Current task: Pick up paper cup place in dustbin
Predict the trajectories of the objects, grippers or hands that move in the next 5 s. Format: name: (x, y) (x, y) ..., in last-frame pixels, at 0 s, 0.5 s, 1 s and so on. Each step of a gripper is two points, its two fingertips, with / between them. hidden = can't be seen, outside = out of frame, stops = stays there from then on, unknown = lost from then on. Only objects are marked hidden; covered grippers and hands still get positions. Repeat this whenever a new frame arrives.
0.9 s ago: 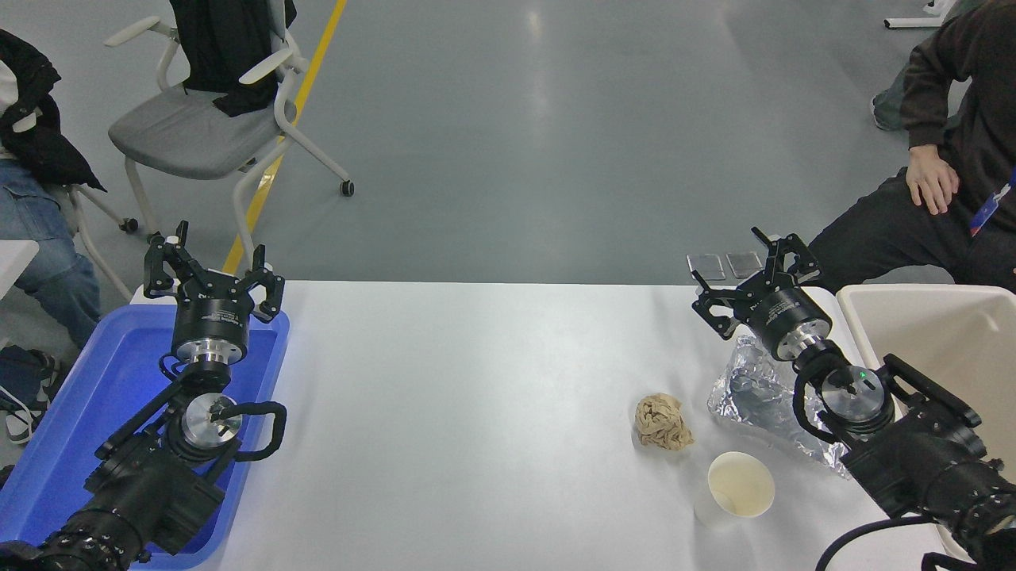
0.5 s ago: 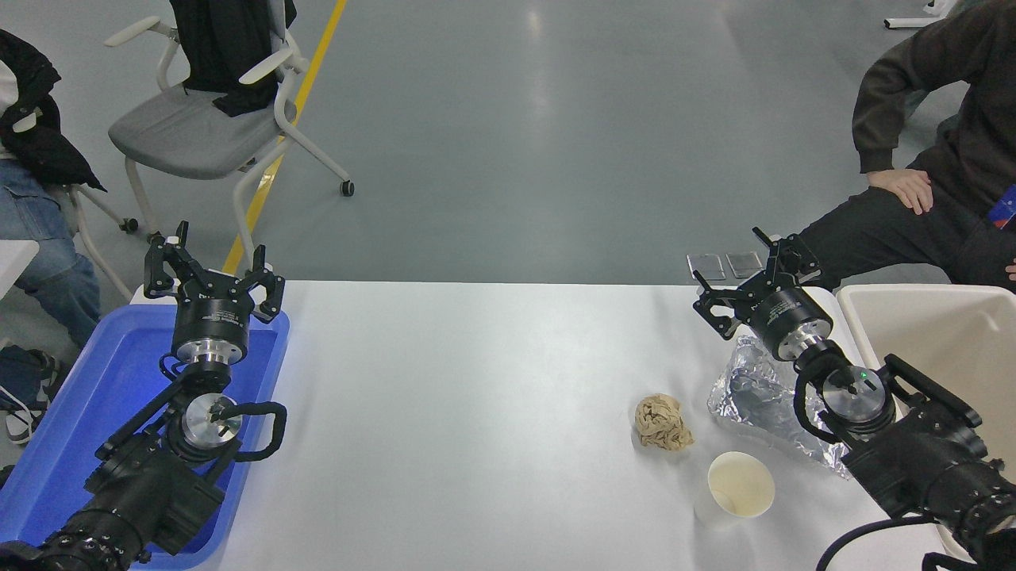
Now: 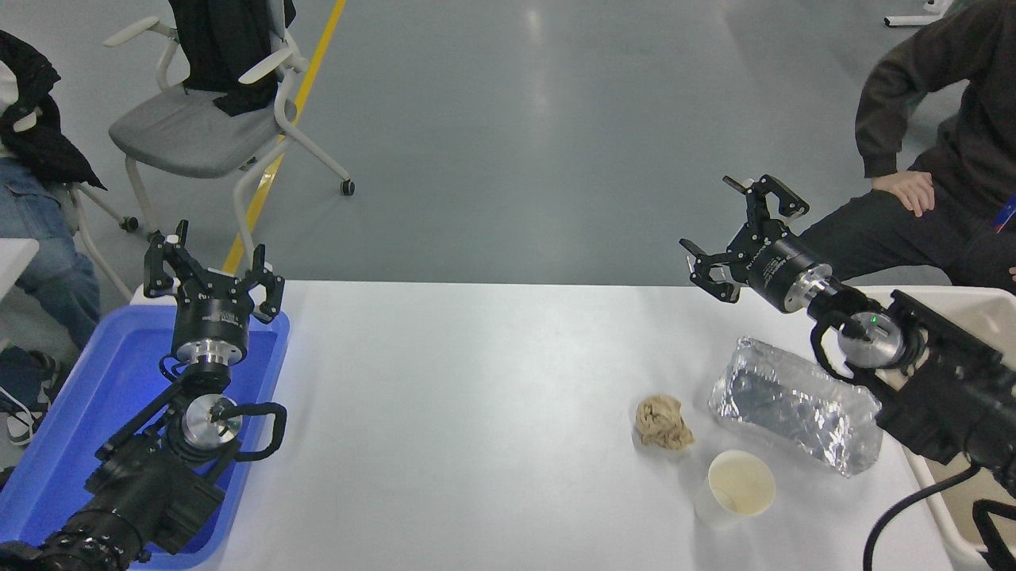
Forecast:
white paper cup: (733, 490) (733, 490) (733, 490) (733, 490) (733, 490) (733, 490) (733, 490) (733, 490) (733, 491) (732, 481) (741, 410)
robot's right gripper: (722, 190)/(682, 245) (675, 199)/(695, 254) (687, 275)/(749, 285) (743, 334)/(825, 323) (748, 332)/(840, 321) (757, 391)/(844, 393) (759, 460)/(833, 462) (746, 487)/(804, 492) (764, 507)/(764, 507) (759, 496)/(759, 496) (761, 420)/(761, 420)

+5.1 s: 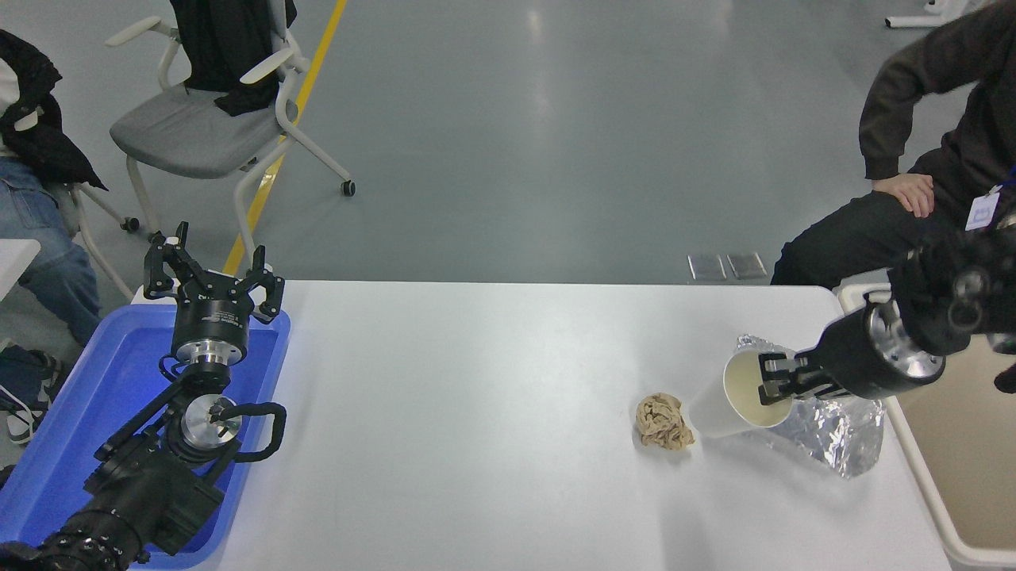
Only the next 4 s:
white paper cup: (743, 393) (834, 326) (906, 312) hidden (987, 416) hidden hidden hidden hidden
robot's right gripper: (769, 395)/(769, 395) (838, 320)/(838, 320) (1004, 309)/(1004, 309) outside outside (974, 405)/outside (927, 333)/(1001, 353) (817, 288)/(890, 287) (691, 326)/(767, 315)

